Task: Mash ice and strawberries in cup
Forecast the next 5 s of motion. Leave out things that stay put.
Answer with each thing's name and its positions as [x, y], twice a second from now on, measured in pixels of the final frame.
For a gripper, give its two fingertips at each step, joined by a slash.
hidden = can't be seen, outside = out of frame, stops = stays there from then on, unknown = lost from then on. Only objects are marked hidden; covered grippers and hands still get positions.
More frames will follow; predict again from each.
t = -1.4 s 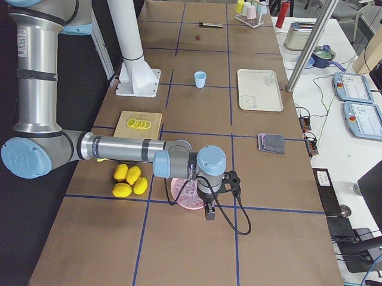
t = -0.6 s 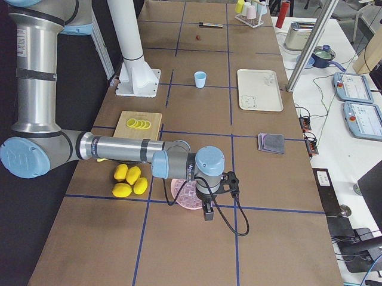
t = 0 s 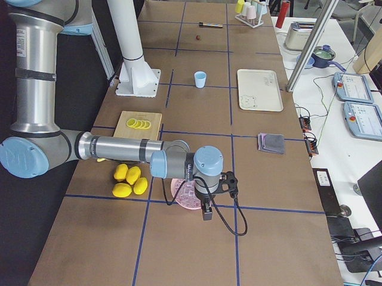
clear ice cube: hidden hidden hidden [205, 188] [205, 188] [205, 188] [205, 188] [205, 188] [205, 185] [207, 178] [216, 160]
robot's right gripper: [203, 194]/[206, 215] [204, 192]/[207, 213] [206, 182]/[211, 203] [210, 165]/[216, 184] [207, 162]/[213, 180] [203, 167]/[209, 183] [199, 174]/[204, 189] [197, 176]/[202, 191] [198, 181]/[200, 188] [203, 177]/[205, 181] [215, 159]/[216, 163]

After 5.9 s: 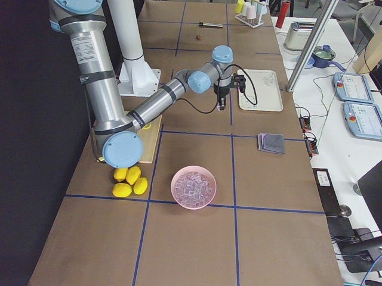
clear ice cube: [221, 108] [213, 84] [207, 69] [205, 71] [203, 74] hidden hidden hidden hidden hidden hidden
robot's right gripper: [222, 107]/[222, 110] [212, 79]/[212, 82] [207, 65]/[206, 67] [204, 70]/[203, 72] [203, 73]/[203, 75] [203, 71]/[202, 77] [203, 69]/[202, 77] [203, 74]/[204, 83] [212, 95]/[215, 106] [210, 129]/[216, 142] [199, 155]/[209, 170]

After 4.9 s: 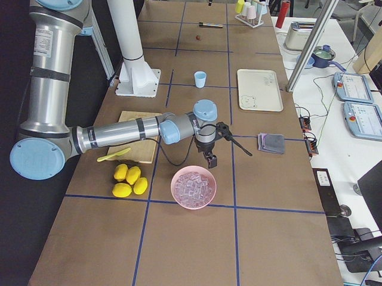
clear ice cube: [199, 187] [199, 187] [199, 187] [199, 187] [199, 187] [199, 187] [199, 185] [199, 179] [200, 171] [208, 153] [207, 127]
robot's right gripper: [201, 152]/[210, 167] [191, 168]/[205, 181] [189, 175]/[204, 187] [185, 177]/[201, 187] [184, 179]/[198, 190] [184, 179]/[197, 189] [187, 180]/[196, 186] [191, 179]/[195, 181] [195, 169]/[198, 173] [206, 149]/[207, 153] [219, 124]/[219, 128]

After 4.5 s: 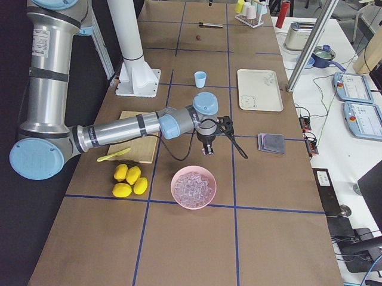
clear ice cube: [208, 153] [207, 126] [207, 100] [207, 74] [202, 69] [200, 72] hidden hidden hidden hidden hidden
robot's left gripper: [210, 2]/[208, 6] [210, 2]/[209, 6] [212, 1]/[210, 6] [213, 0]/[211, 5] outside/[213, 2] outside/[212, 2] outside/[212, 2] outside/[212, 2] outside/[212, 1] stops
robot's right gripper: [206, 149]/[208, 153] [219, 124]/[219, 128] [216, 97]/[216, 101] [208, 71]/[208, 74] [202, 66]/[201, 69] [201, 71]/[201, 73] [200, 70]/[200, 75] [203, 68]/[203, 77] [220, 78]/[222, 88] [231, 105]/[237, 118] [221, 141]/[230, 156]

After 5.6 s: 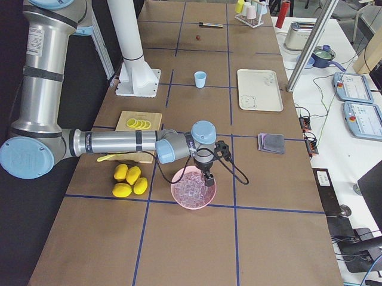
clear ice cube: [196, 198] [196, 198] [196, 198] [196, 198] [196, 197] [204, 178] [215, 153] [225, 129] [223, 100] [214, 69] [204, 68]
robot's right gripper: [200, 167]/[208, 184] [192, 177]/[198, 193] [190, 184]/[196, 199] [189, 185]/[194, 198] [189, 191]/[192, 197] [193, 187]/[195, 193] [210, 165]/[212, 170] [226, 127]/[227, 132] [224, 94]/[224, 98] [214, 68]/[213, 71] [205, 66]/[204, 69]

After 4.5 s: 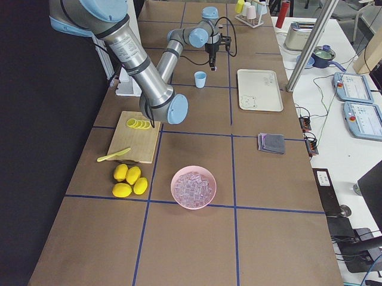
clear ice cube: [214, 69] [204, 68] [201, 71] [199, 73] hidden hidden hidden hidden hidden hidden hidden
robot's left gripper: outside outside outside outside outside outside outside outside outside [222, 0]/[220, 6] [213, 14]/[212, 19]
robot's right gripper: [214, 68]/[213, 71] [205, 66]/[204, 69] [201, 69]/[201, 72] [201, 66]/[200, 74] [216, 70]/[216, 79] [239, 93]/[243, 105] [235, 139]/[243, 156] [205, 184]/[210, 205] [200, 188]/[203, 210] stops

